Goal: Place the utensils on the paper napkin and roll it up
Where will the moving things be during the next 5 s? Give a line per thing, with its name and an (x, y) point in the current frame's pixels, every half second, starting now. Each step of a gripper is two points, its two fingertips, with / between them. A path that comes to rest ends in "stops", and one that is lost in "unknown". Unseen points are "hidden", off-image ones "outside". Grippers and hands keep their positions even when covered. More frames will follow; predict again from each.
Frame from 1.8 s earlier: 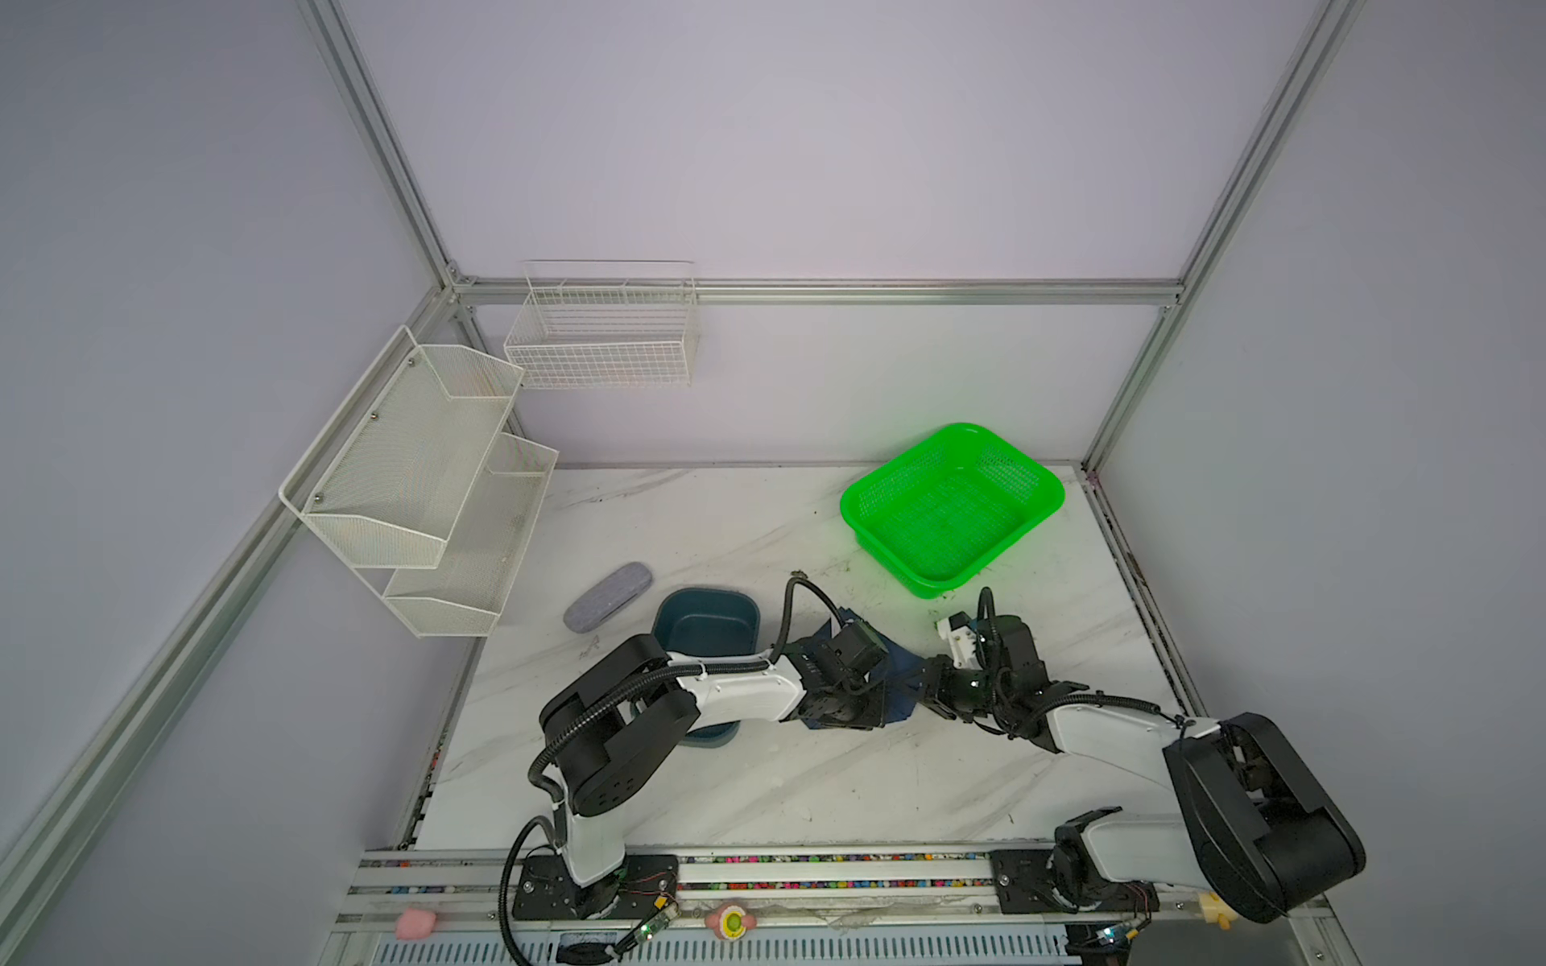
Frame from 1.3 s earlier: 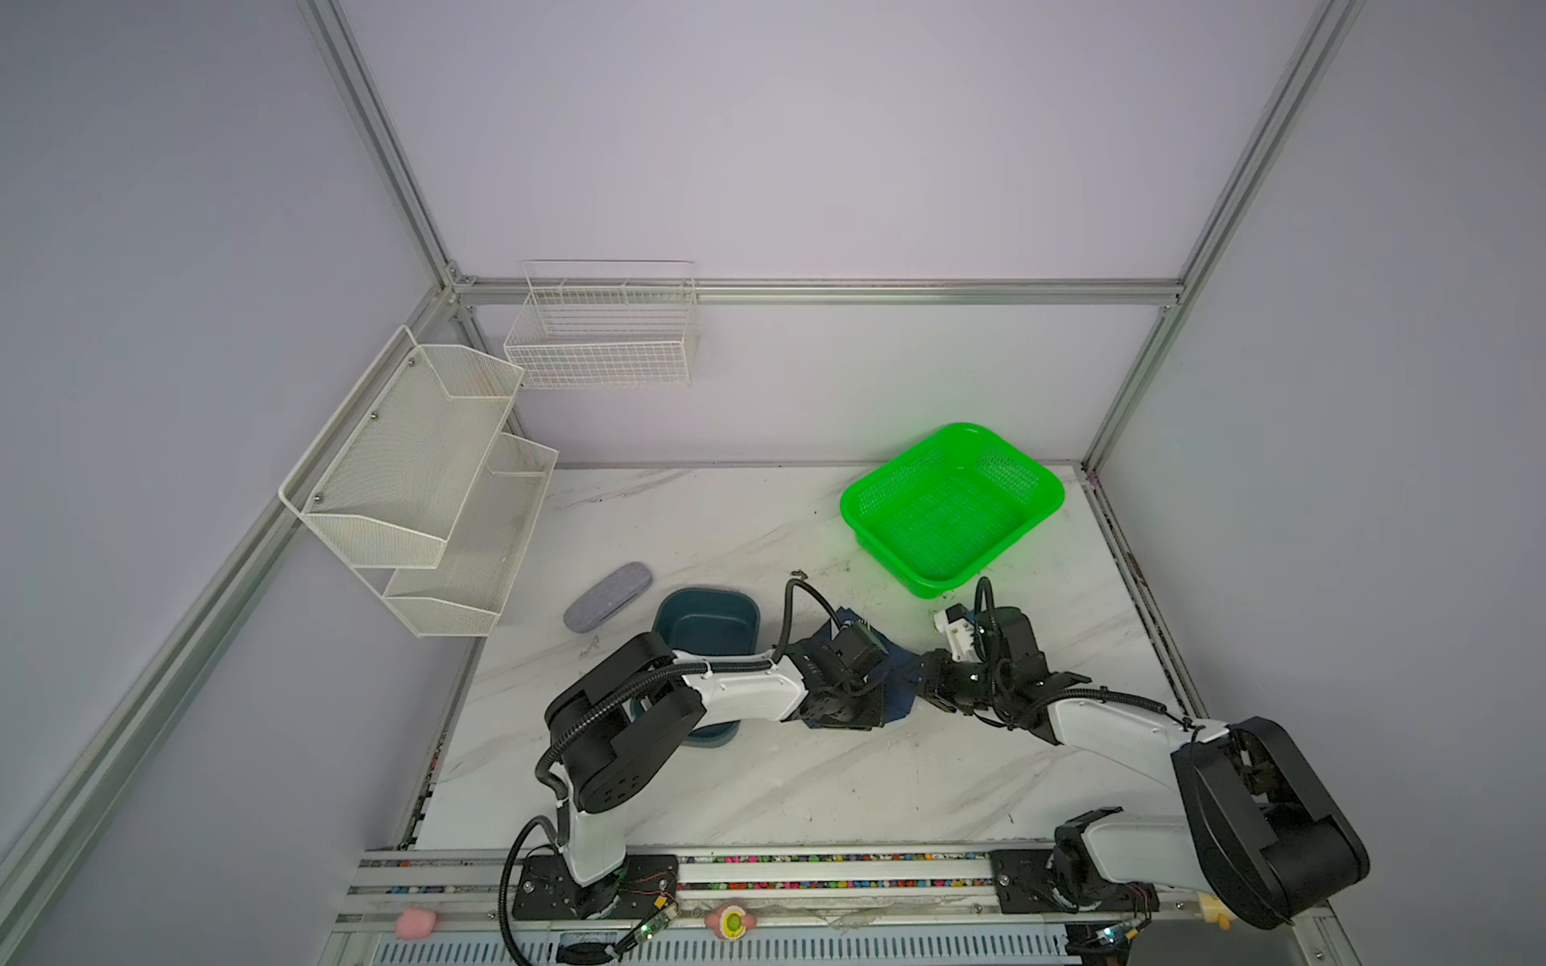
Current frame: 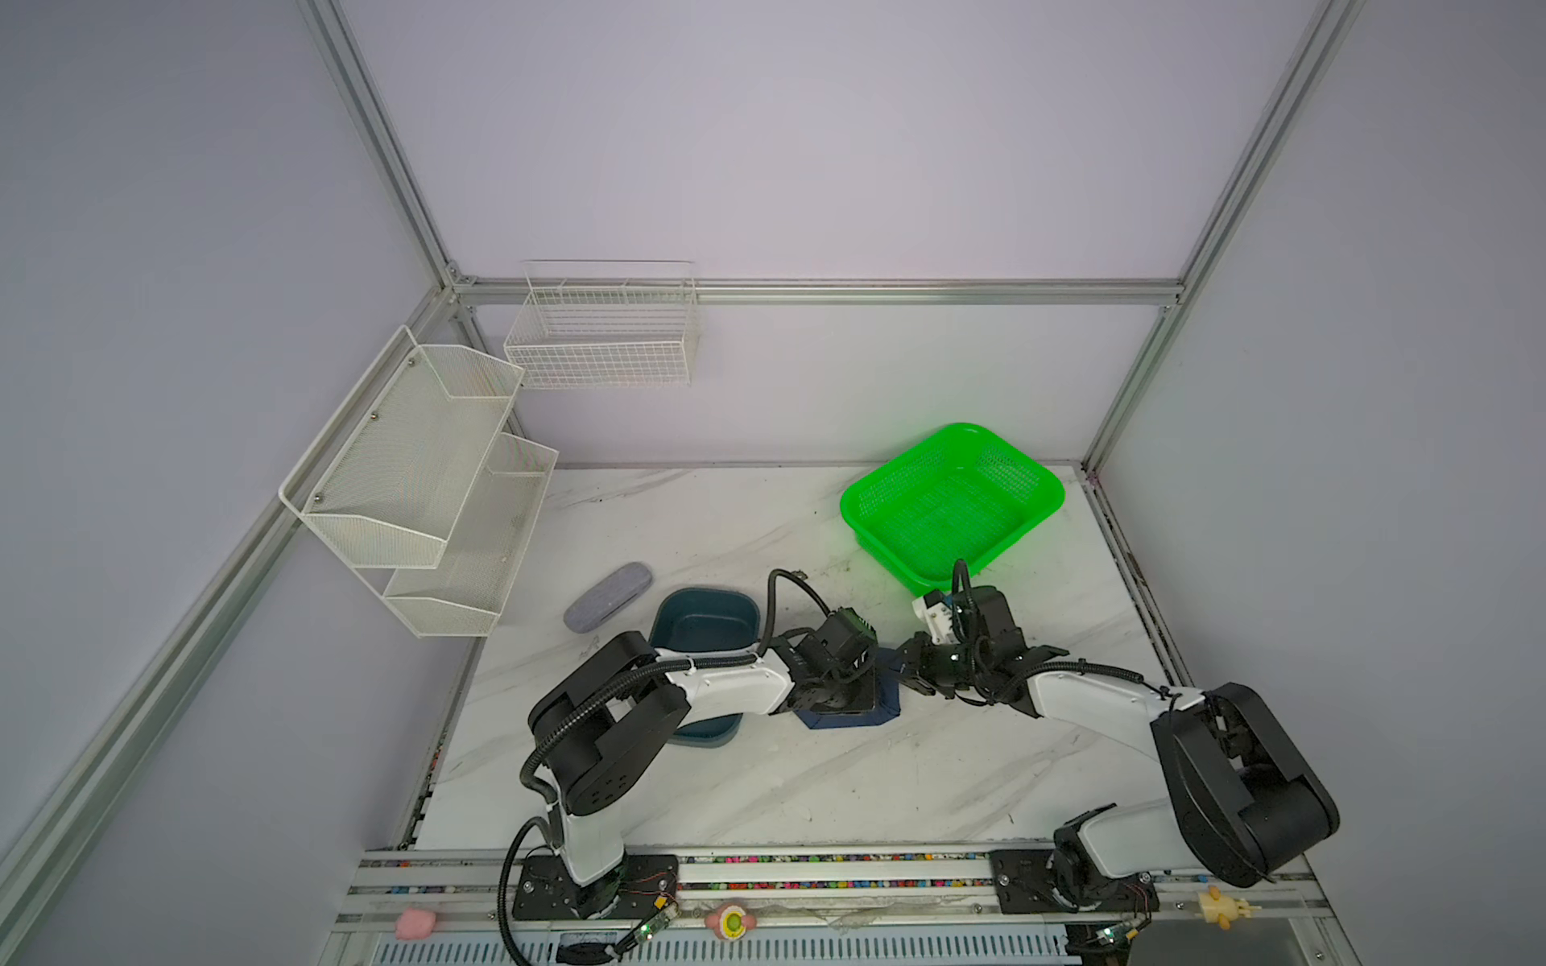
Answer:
robot's left gripper: (873, 698)/(874, 698) (861, 702)/(861, 702) (850, 695)/(851, 695) (829, 674)/(842, 671) (837, 680)/(857, 674) (846, 698)/(866, 694) (842, 705)/(862, 701) (848, 698)/(859, 696) (853, 690)/(859, 689) stops
robot's right gripper: (876, 667)/(881, 671) (872, 667)/(875, 669) (852, 668)/(855, 669) (838, 663)/(843, 667) (838, 663)/(843, 666) (836, 659)/(840, 661) (836, 660)/(839, 663) (835, 660)/(839, 662) (835, 657)/(838, 660) (857, 632)/(870, 643) (861, 669)/(868, 675)

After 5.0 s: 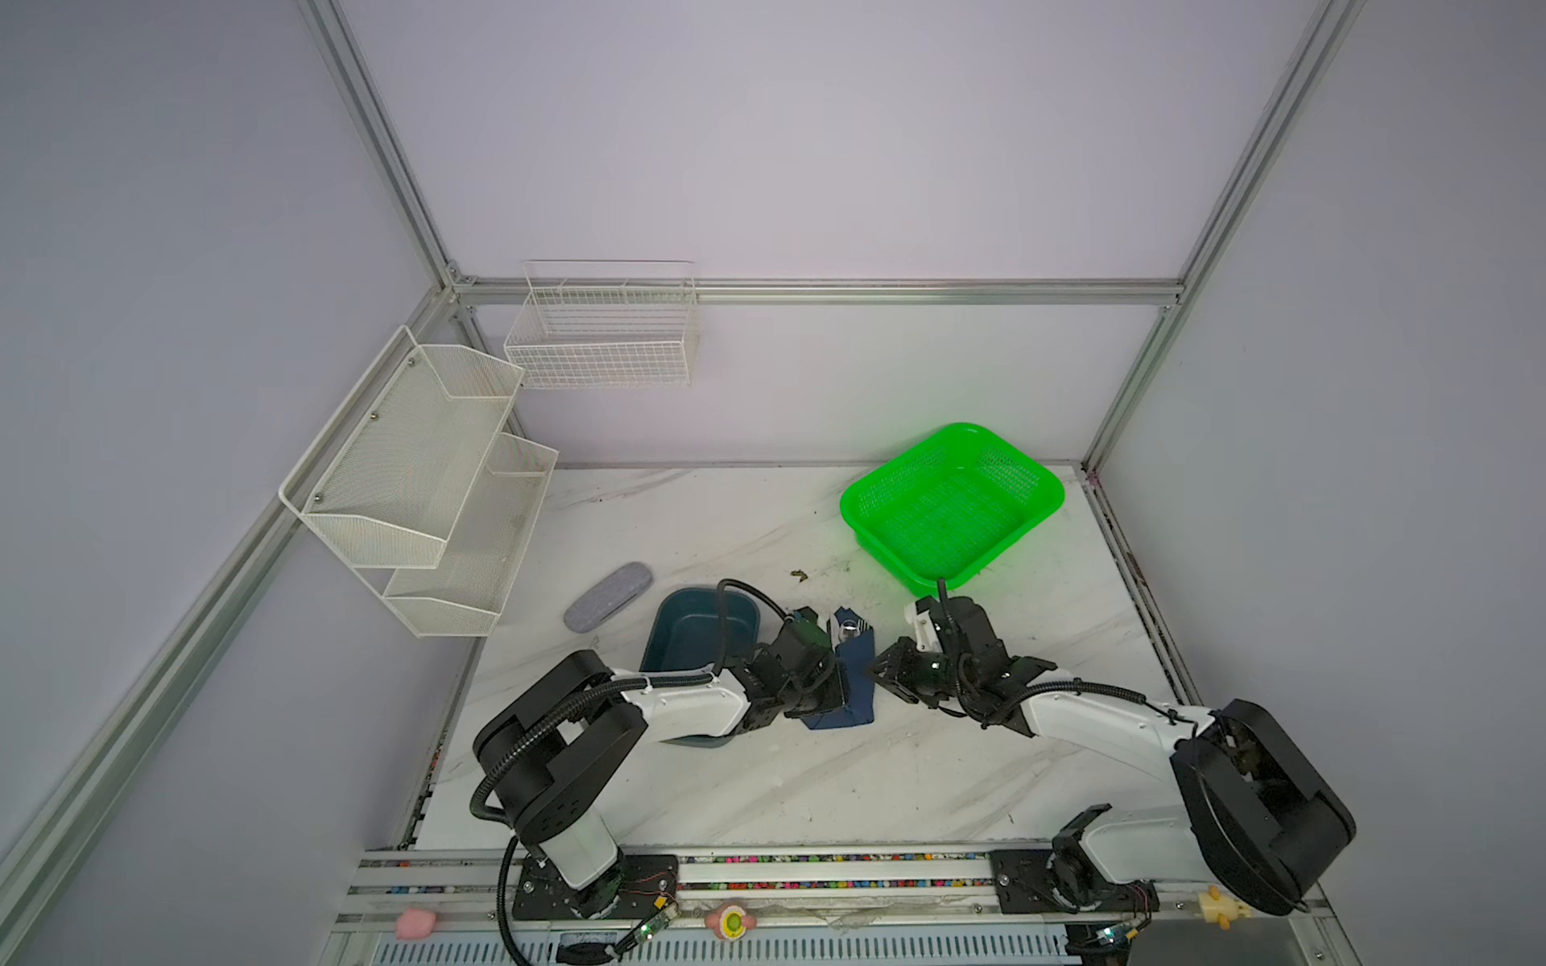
robot's left gripper: (848, 689)/(848, 689) (849, 687)/(850, 686) (825, 686)/(849, 676) (819, 679)/(843, 669) (836, 666)/(849, 661) (830, 670)/(833, 669) (826, 674)/(827, 673) stops
robot's right gripper: (861, 669)/(868, 675) (851, 691)/(855, 694) (849, 694)/(853, 696) (849, 693)/(853, 696) (848, 694)/(853, 696) (865, 681)/(873, 686) (901, 676)/(909, 680) (884, 683)/(889, 686) (874, 695)/(879, 697) (861, 694)/(865, 696) (854, 719)/(858, 721)

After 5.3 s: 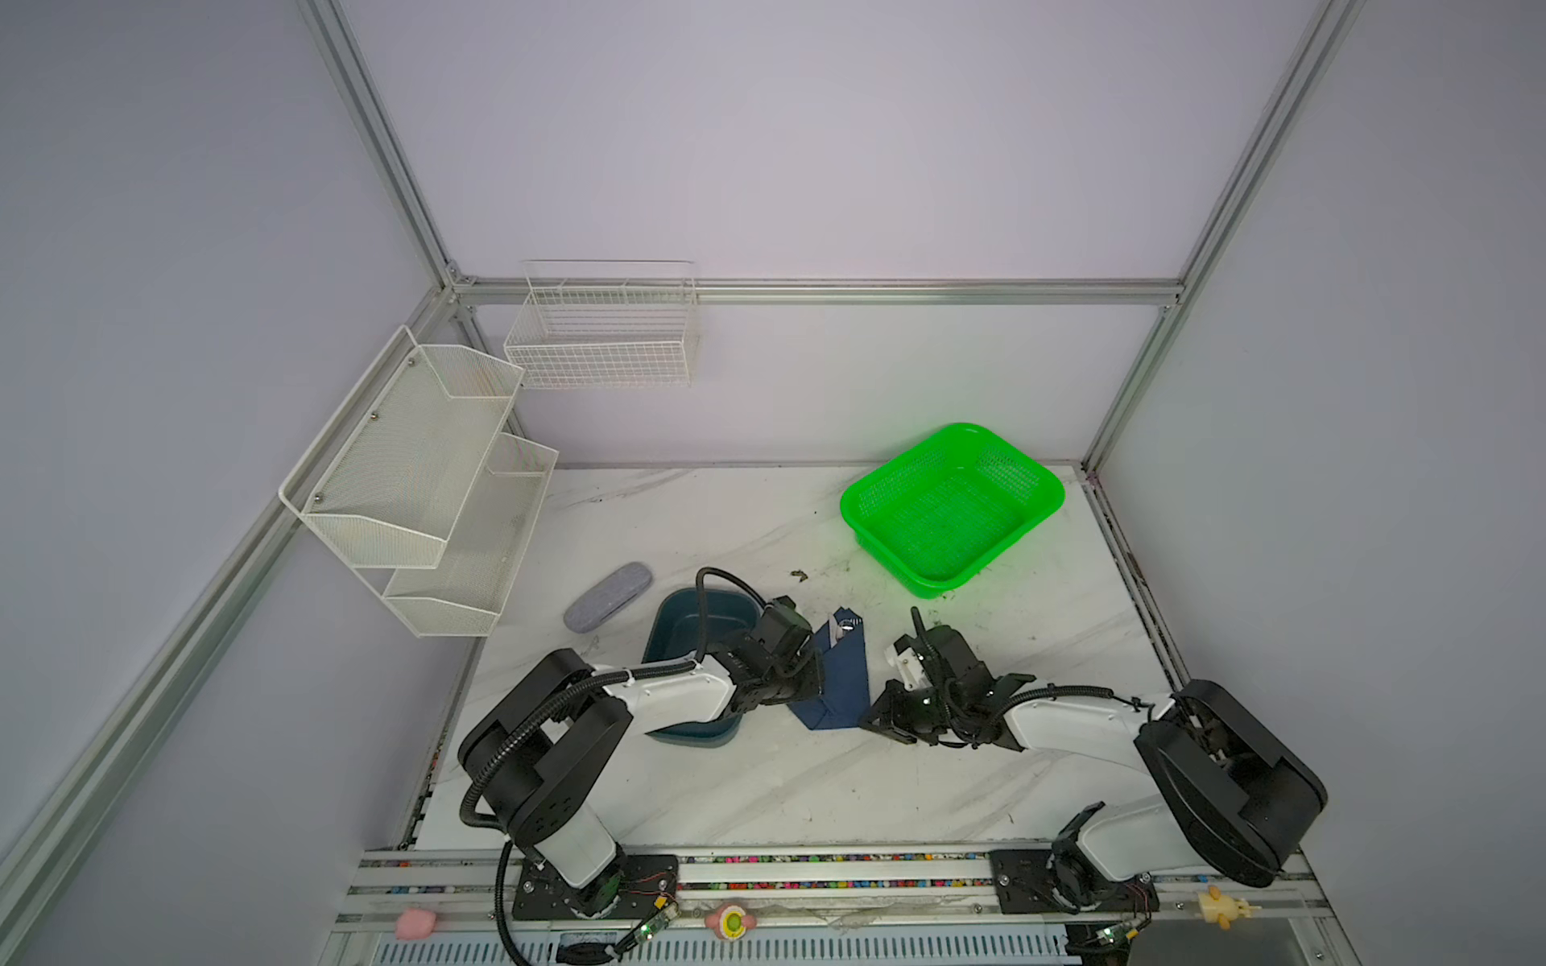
robot's right gripper: (858, 723)/(863, 725) (843, 714)/(847, 716) (847, 713)/(852, 716) (861, 715)/(865, 717) (867, 704)/(871, 707) (857, 656)/(860, 659) (863, 657)/(867, 660) (860, 651)/(863, 654) (859, 673)/(862, 676) (860, 659)/(864, 662) (845, 651)/(848, 654)

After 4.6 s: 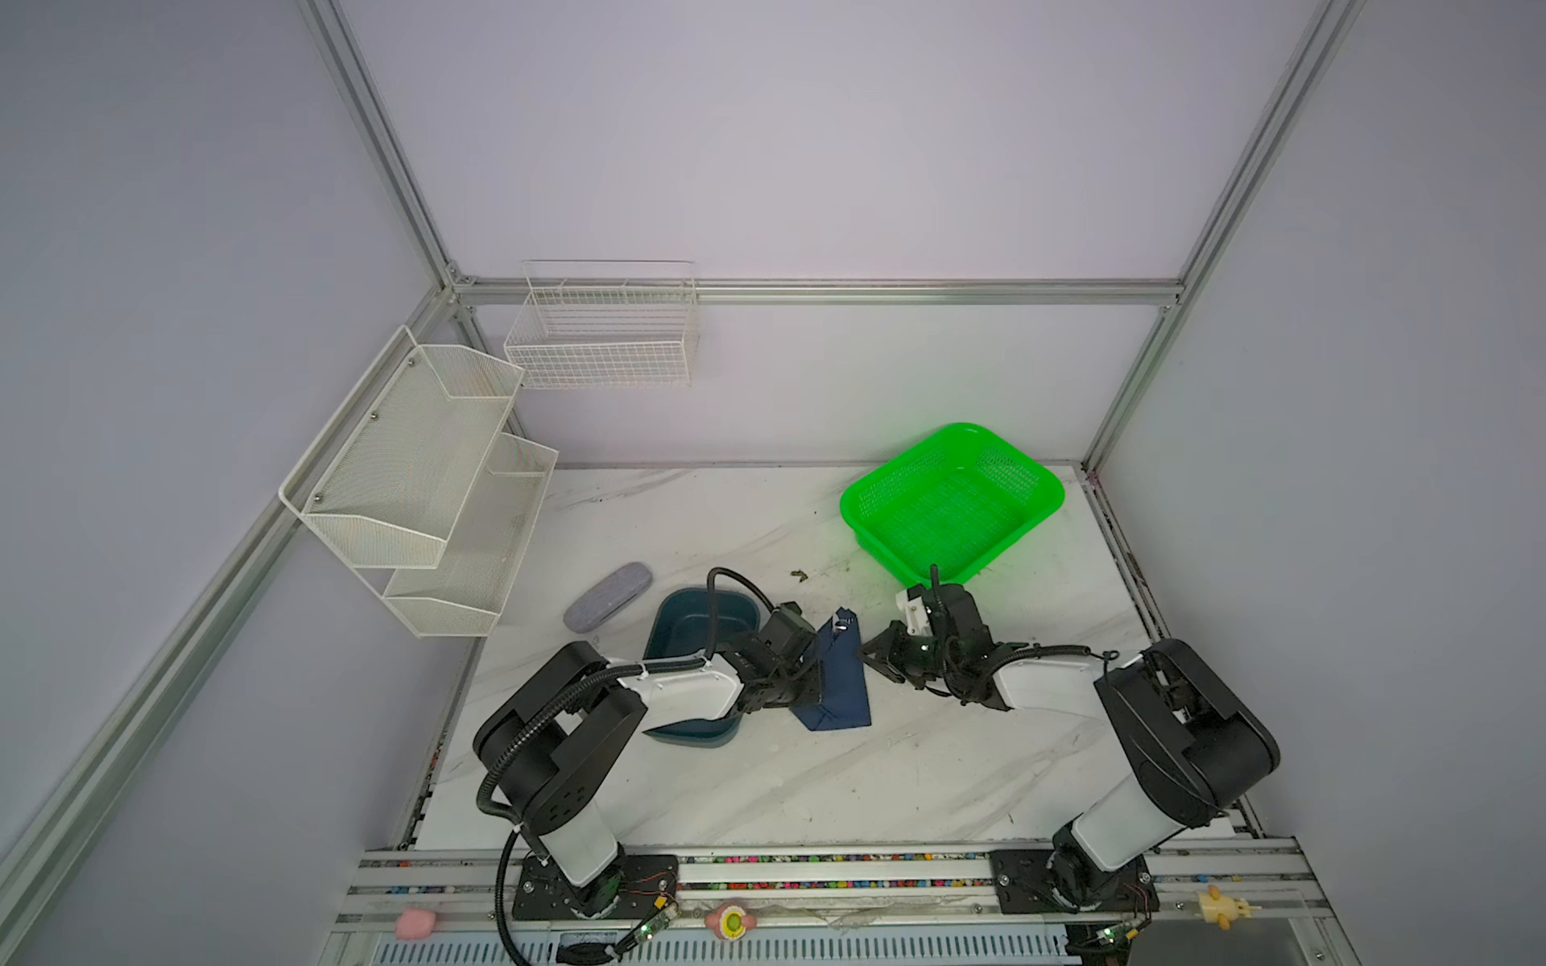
robot's left gripper: (816, 685)/(817, 685) (816, 684)/(817, 684) (815, 686)/(816, 686) (815, 686)/(816, 686) (815, 686)/(816, 686) (815, 686)/(816, 686) (816, 685)/(817, 685) (816, 685)/(817, 685) (811, 686)/(822, 686) (785, 676)/(813, 671) (769, 702)/(797, 693)
robot's right gripper: (854, 653)/(857, 656) (845, 651)/(849, 654) (852, 639)/(856, 642) (857, 636)/(863, 639) (857, 668)/(862, 671) (854, 677)/(856, 678) (846, 668)/(850, 670) (832, 696)/(836, 698) (829, 709)/(833, 711) stops

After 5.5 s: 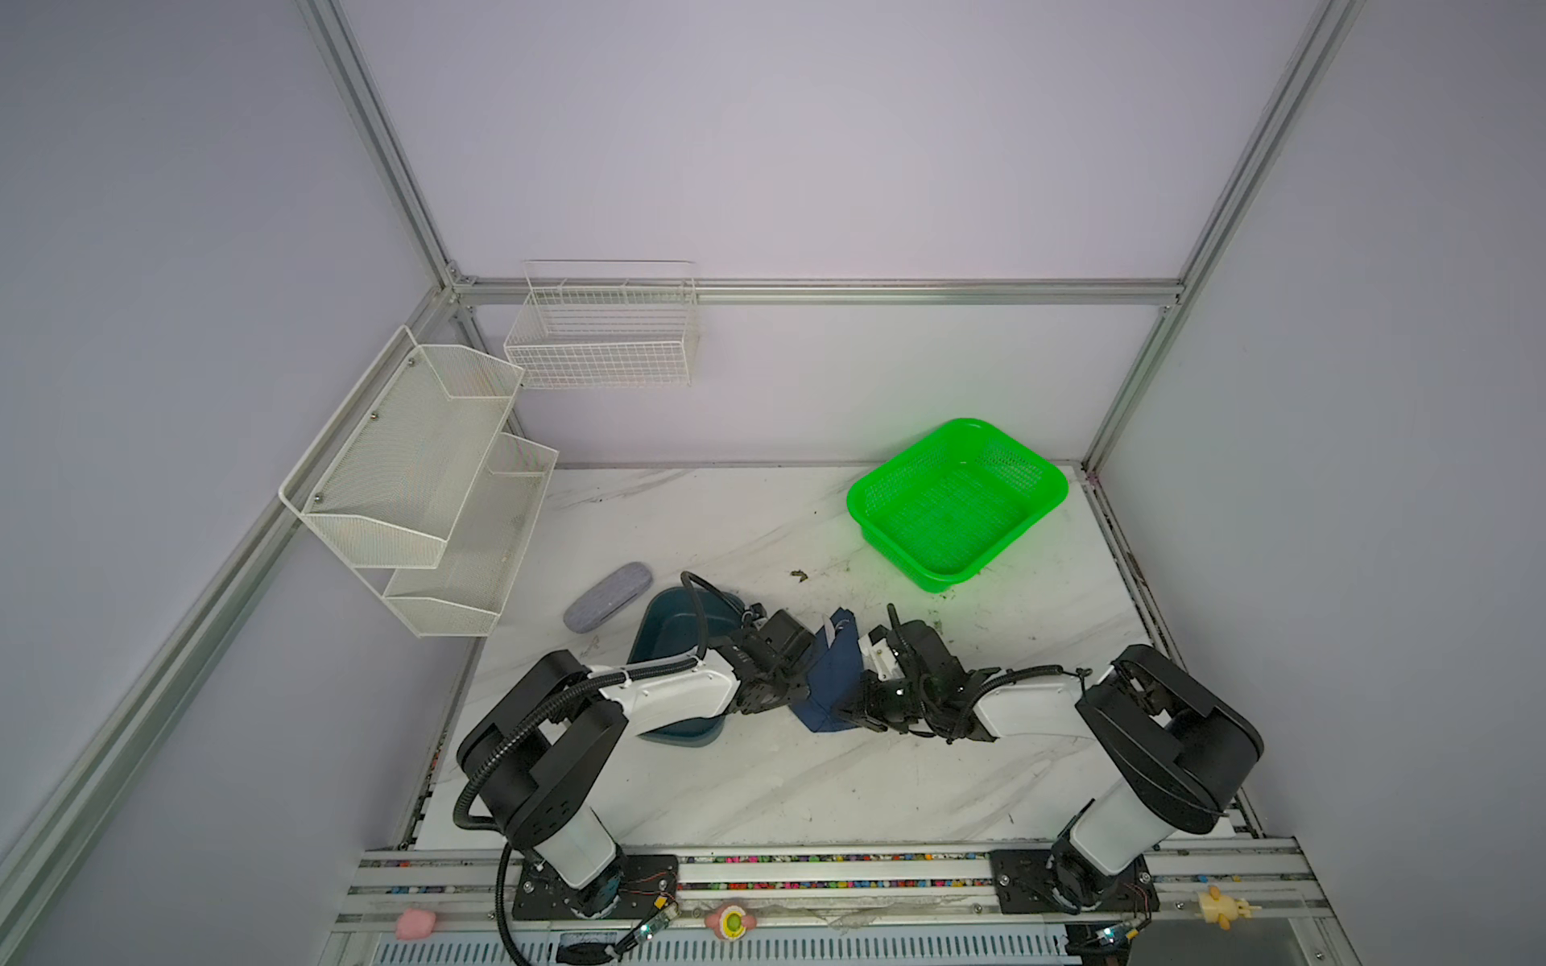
dark blue paper napkin: (829, 674) (830, 673) (836, 671) (843, 669) (848, 669) (852, 669) stops
robot's left gripper: (774, 690)/(799, 682) (785, 684)/(793, 681) (807, 664)/(808, 664) (826, 667)/(827, 666) (827, 667)/(828, 666) (844, 657)/(845, 657) (858, 656)/(859, 656) (857, 658)/(858, 658) (859, 657)/(860, 656) (871, 656)/(873, 656) (879, 660)/(881, 660)

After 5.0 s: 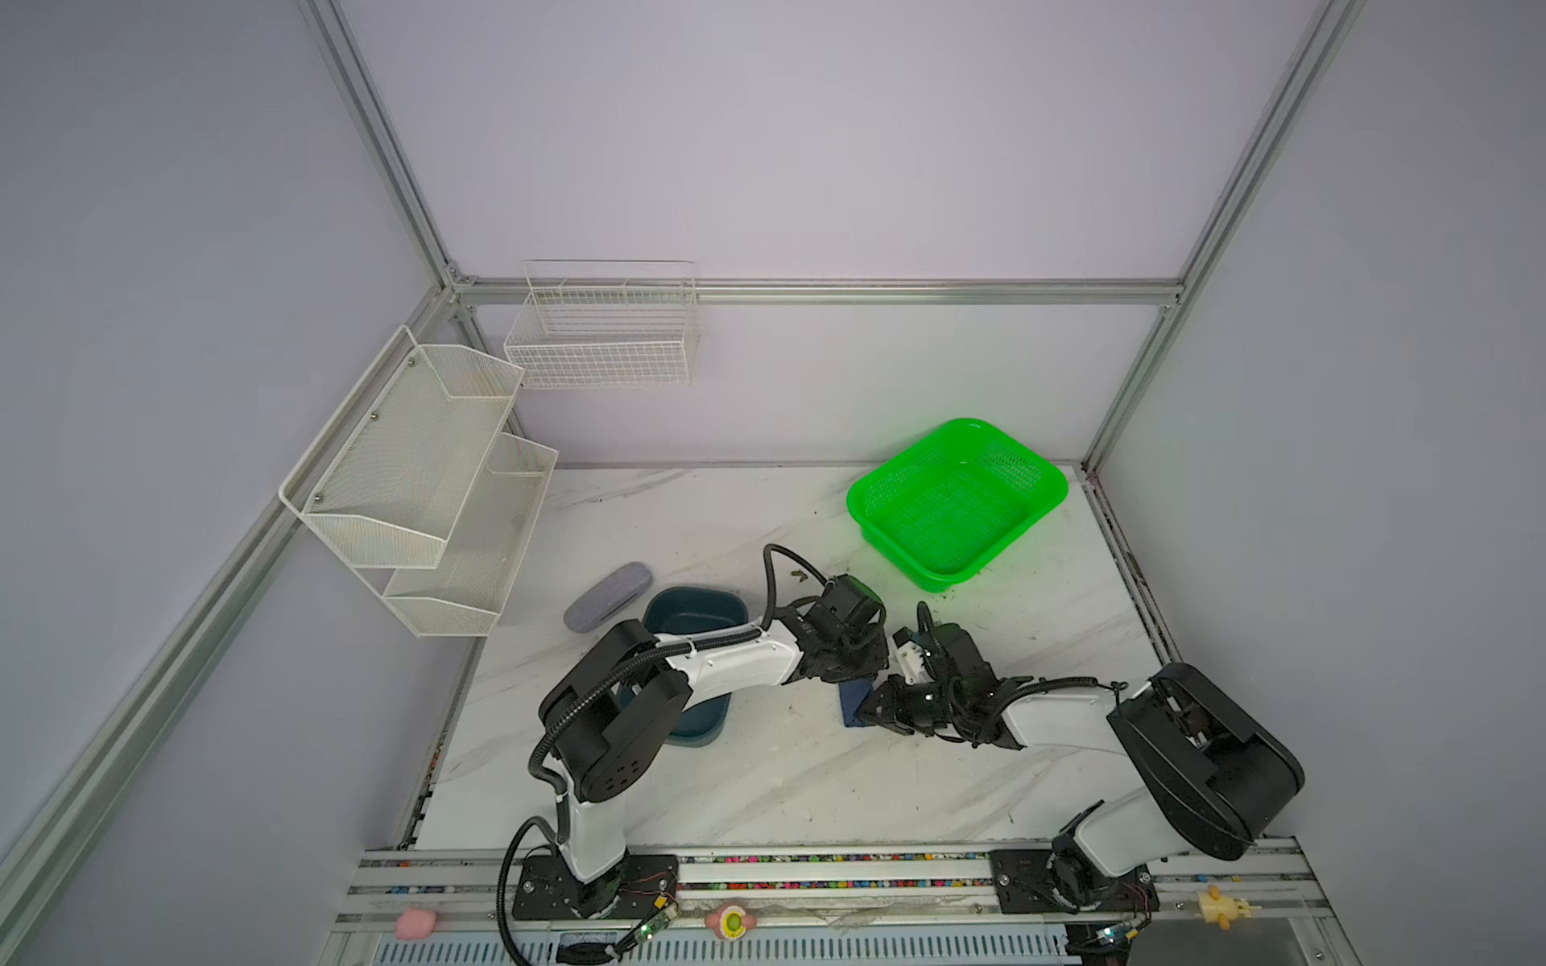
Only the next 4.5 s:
robot's left gripper: (879, 660)/(881, 660) (880, 659)/(882, 659) (881, 661)/(882, 660) (886, 659)/(888, 659) (887, 655)/(888, 654) (888, 652)/(890, 651) (886, 655)/(892, 654) (844, 618)/(867, 611) (835, 637)/(856, 630) (838, 655)/(854, 650)
robot's right gripper: (855, 713)/(860, 715) (874, 697)/(887, 705) (867, 693)/(898, 713) (865, 688)/(893, 704) (859, 688)/(880, 698) stops

